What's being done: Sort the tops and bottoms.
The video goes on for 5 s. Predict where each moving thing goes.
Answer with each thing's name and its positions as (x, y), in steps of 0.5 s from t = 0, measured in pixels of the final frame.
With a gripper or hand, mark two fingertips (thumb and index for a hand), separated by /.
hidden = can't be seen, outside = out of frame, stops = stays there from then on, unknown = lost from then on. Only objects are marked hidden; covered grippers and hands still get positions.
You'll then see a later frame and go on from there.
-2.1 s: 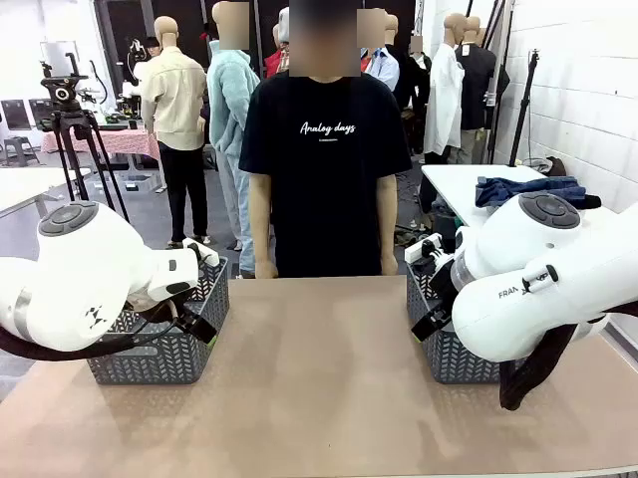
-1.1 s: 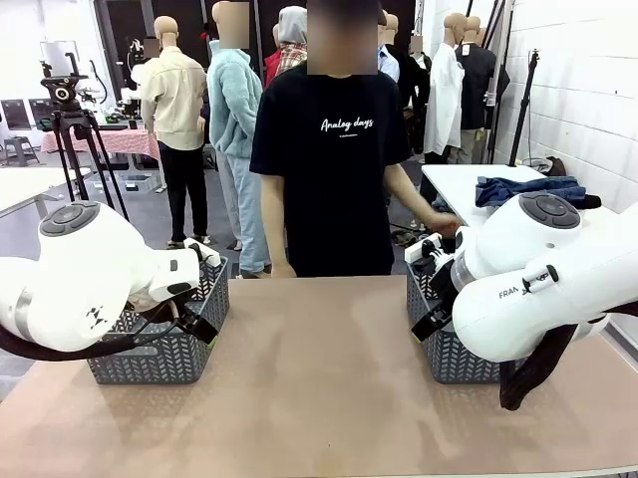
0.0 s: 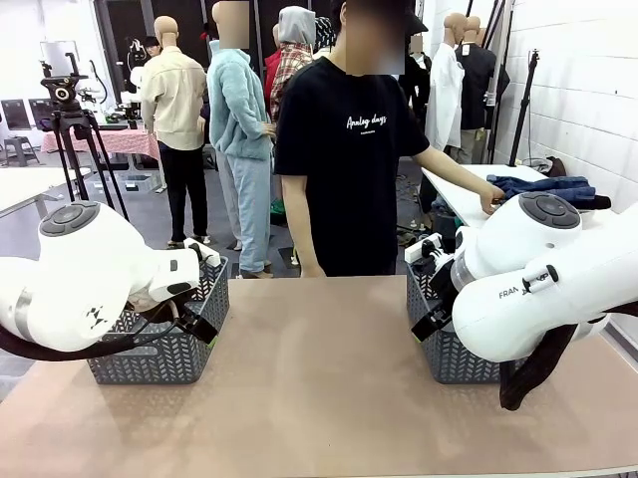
white plastic basket: (536, 212) (511, 208) (456, 192) (378, 200) (330, 213) (306, 233) (309, 262) (311, 290) (307, 297) (293, 271) (338, 218)
blue denim garment: (540, 190) (513, 185) (458, 162) (383, 171) (333, 185) (309, 215) (317, 267) (325, 319) (330, 352) stops
black garment: hidden hidden (456, 194) (378, 205) (330, 219) (306, 239) (310, 269) (313, 299) (316, 320) (319, 327) (320, 329)
white garment with black trim: hidden hidden (451, 189) (370, 198) (321, 209) (299, 232) (303, 270) (307, 309) (311, 332) stops
hand on the left: (325, 284)/(317, 296) (350, 268)/(344, 283) (423, 192)/(432, 223) (324, 198)/(343, 223) (277, 196)/(294, 218) (266, 201)/(277, 220) (287, 217)/(290, 234) (309, 233)/(304, 248) (311, 229)/(301, 244) (284, 194)/(275, 215) (311, 169)/(312, 193)
hand on the right: (504, 194)/(495, 213) (482, 187)/(477, 207) (437, 156)/(441, 177) (431, 182)/(419, 203) (394, 193)/(391, 223) (367, 210)/(375, 243) (366, 241)/(377, 267) (365, 271)/(379, 290) (362, 285)/(378, 304) (356, 273)/(374, 304) (393, 226)/(397, 252)
robot's left gripper: (211, 341)/(181, 321) (211, 341)/(181, 321) (211, 341)/(181, 321) (217, 324)/(186, 303) (213, 298)/(183, 273) (195, 279)/(166, 256) stops
robot's right gripper: (447, 315)/(416, 337) (447, 315)/(416, 337) (447, 315)/(416, 337) (443, 299)/(410, 318) (473, 246)/(437, 257) (489, 241)/(455, 251) stops

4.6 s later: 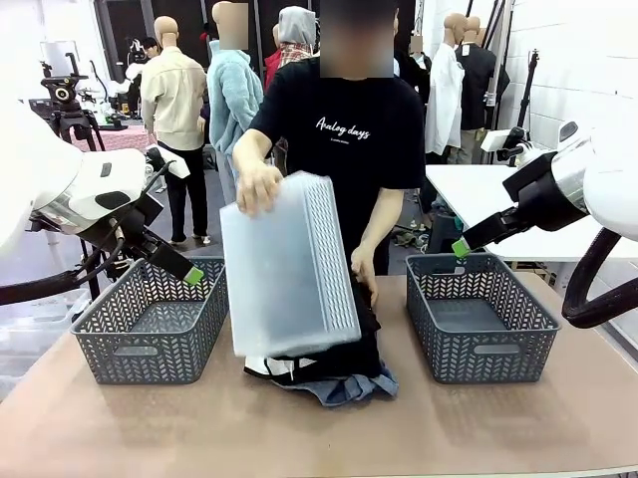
white plastic basket: (290, 266) (349, 206) (414, 164) (501, 197) (506, 194) stops
hand on the left: (279, 187)/(269, 209) (319, 165)/(323, 189) (361, 155)/(374, 178) (412, 196)/(415, 202) (358, 218)/(357, 236) (304, 265)/(297, 280) (302, 267)/(295, 282) (303, 266)/(296, 281) (301, 266)/(294, 281) outside outside
hand on the right: (355, 271)/(373, 304) (403, 214)/(403, 238) (448, 171)/(434, 188) (482, 179)/(471, 198) (484, 187)/(480, 207) (417, 245)/(426, 250) (415, 251)/(422, 260) (407, 262)/(412, 275) (403, 268)/(408, 282) outside outside
robot's left gripper: (196, 277)/(167, 255) (196, 277)/(167, 255) (196, 277)/(167, 255) (196, 277)/(167, 255) (196, 277)/(166, 255) (196, 277)/(166, 255) (196, 277)/(166, 255) (196, 277)/(166, 255) (204, 285)/(176, 263) (232, 290)/(203, 273) (273, 276)/(238, 270)

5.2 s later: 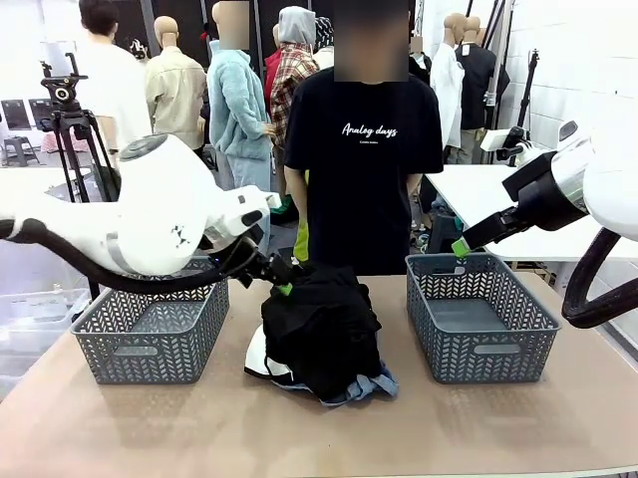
black garment: (321, 330) (321, 330) (321, 330) (321, 330) (321, 330) (322, 329) (326, 325) (330, 321) (334, 319) (343, 276) (355, 252)
robot's left gripper: (286, 288)/(250, 281) (289, 293)/(253, 284) (294, 290)/(256, 280) (286, 294)/(248, 288) (289, 310)/(260, 309) (282, 308)/(271, 308) (284, 303)/(283, 303) (331, 251)/(330, 251) (331, 256)/(330, 256) (342, 187)/(341, 186) (361, 125)/(360, 124)

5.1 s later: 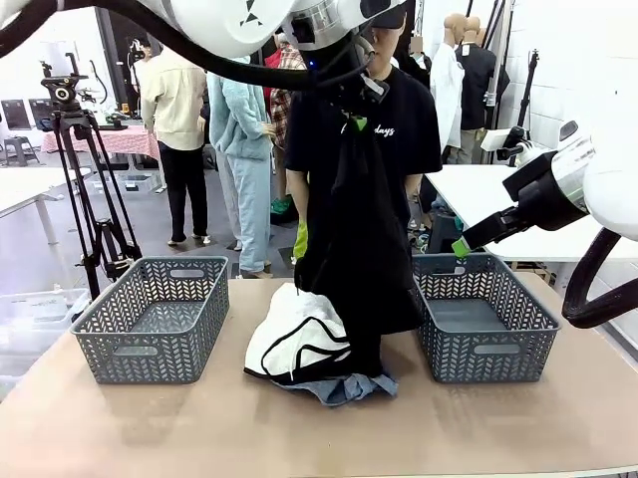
hand on the right: outside outside outside outside outside (430, 245)/(436, 258) (497, 161)/(499, 182) (478, 179)/(485, 205) (478, 179)/(489, 205) (476, 179)/(486, 206) (471, 180)/(480, 208)
robot's left gripper: (360, 123)/(359, 123) (347, 114)/(346, 114) (351, 123)/(350, 123) stops
robot's right gripper: (492, 239)/(457, 250) (492, 239)/(457, 250) (492, 239)/(457, 250) (492, 239)/(457, 250) (492, 239)/(457, 250) (492, 239)/(457, 250) (492, 239)/(457, 250) (492, 239)/(457, 250) (492, 239)/(457, 250) (496, 235)/(461, 247) (567, 206)/(528, 213)

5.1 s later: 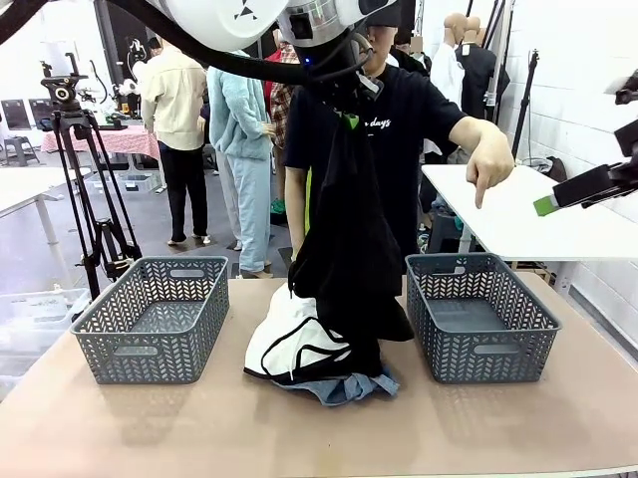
black garment: (350, 253) (403, 240) (455, 226) (473, 230) (472, 233) (437, 206) (442, 238) (444, 256) (448, 270) (453, 282) (455, 285)
robot's left gripper: (353, 122)/(352, 121) (425, 100)/(424, 100) (493, 54)/(492, 53) (493, 62)/(493, 62) (486, 69)/(486, 69) (449, 80)/(448, 80) (477, 131)/(477, 131) (464, 160)/(463, 160) (489, 200)/(488, 200) (473, 250)/(473, 249) (483, 272)/(480, 272)
robot's right gripper: (578, 204)/(538, 209) (565, 208)/(526, 215) stops

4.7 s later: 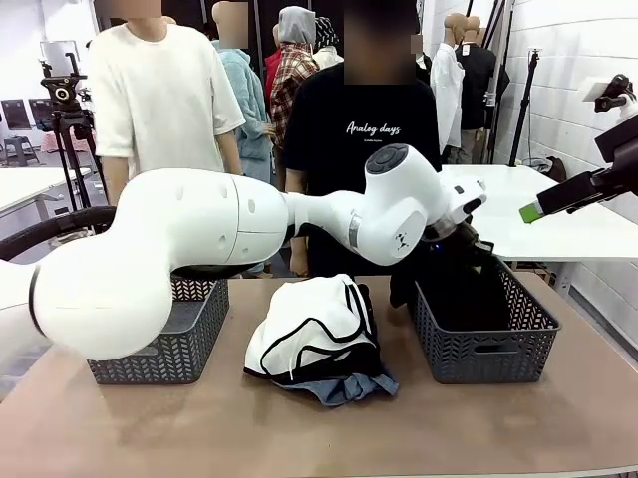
robot's left gripper: (478, 266)/(477, 266) (486, 264)/(475, 263) (488, 262)/(457, 260) (493, 262)/(451, 260) (493, 262)/(451, 260) (458, 258)/(417, 252) (411, 222)/(365, 216) (410, 229)/(365, 222) (320, 198)/(273, 193) (269, 173)/(217, 169) (239, 187)/(187, 180)

